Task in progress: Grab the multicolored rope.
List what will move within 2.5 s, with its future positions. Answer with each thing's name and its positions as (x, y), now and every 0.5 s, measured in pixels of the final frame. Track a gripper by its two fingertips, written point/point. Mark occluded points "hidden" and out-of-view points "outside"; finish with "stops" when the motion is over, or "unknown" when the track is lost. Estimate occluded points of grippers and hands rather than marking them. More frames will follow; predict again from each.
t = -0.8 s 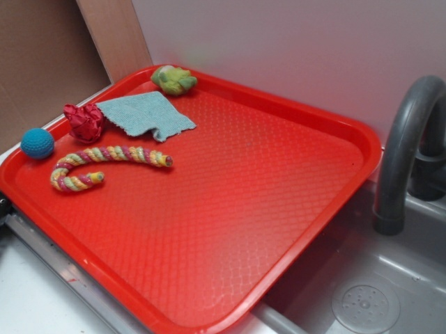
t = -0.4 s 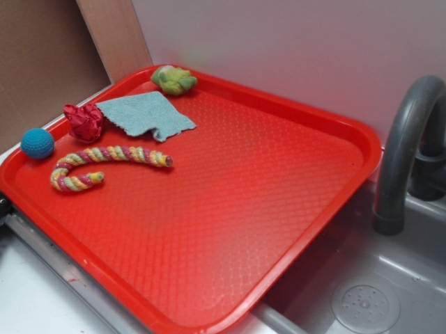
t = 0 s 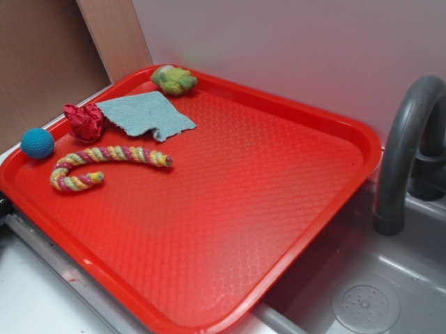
robot's right gripper: outside (7, 24)/(7, 44) (66, 90)/(68, 112) (97, 121)/(97, 144) (109, 141)/(105, 167) (106, 149)/(105, 172)

